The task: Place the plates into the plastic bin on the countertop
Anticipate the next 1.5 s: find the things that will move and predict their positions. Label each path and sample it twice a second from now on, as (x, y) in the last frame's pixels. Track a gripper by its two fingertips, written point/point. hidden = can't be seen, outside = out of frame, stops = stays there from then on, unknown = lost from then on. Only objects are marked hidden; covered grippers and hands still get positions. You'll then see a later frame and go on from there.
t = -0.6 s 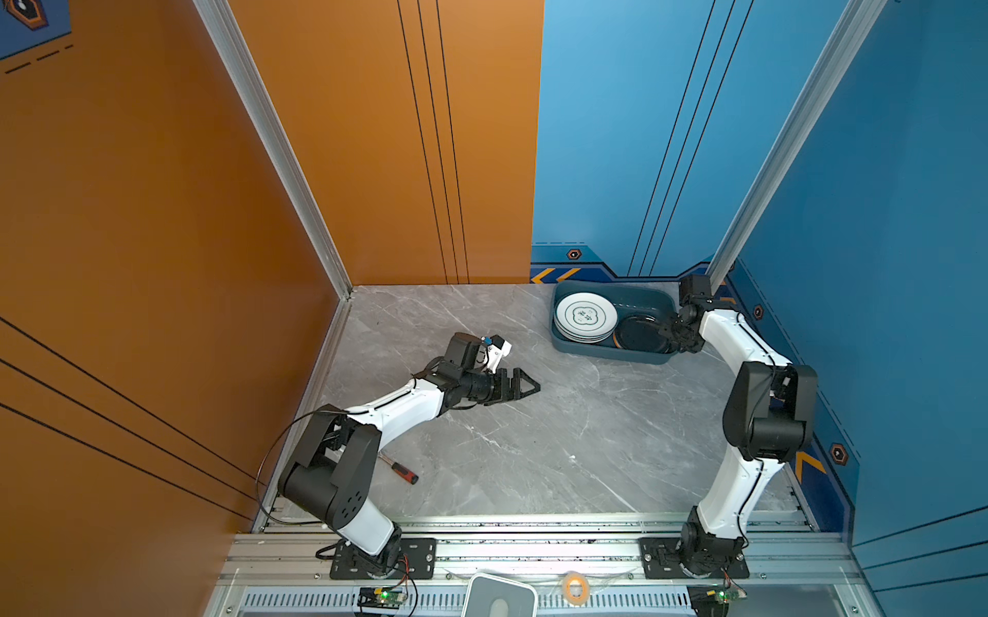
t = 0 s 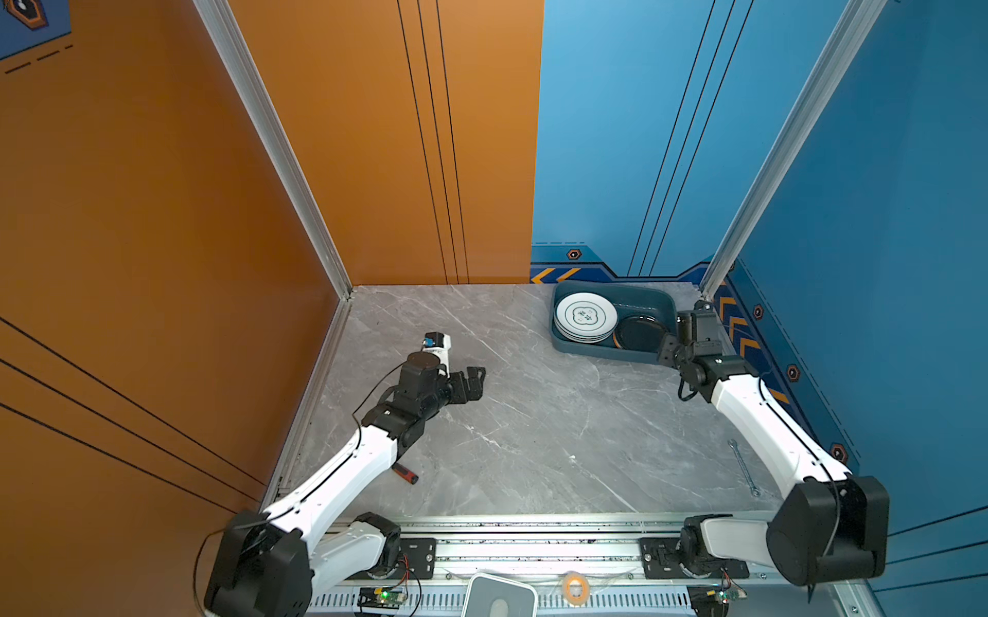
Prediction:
robot's left gripper: (449, 373)/(484, 371) (384, 388)/(425, 385) (375, 385)/(413, 379) (383, 372)/(420, 368)
robot's right gripper: (668, 345)/(694, 353) (679, 389)/(707, 400) (667, 375)/(702, 387) (646, 366)/(684, 373)

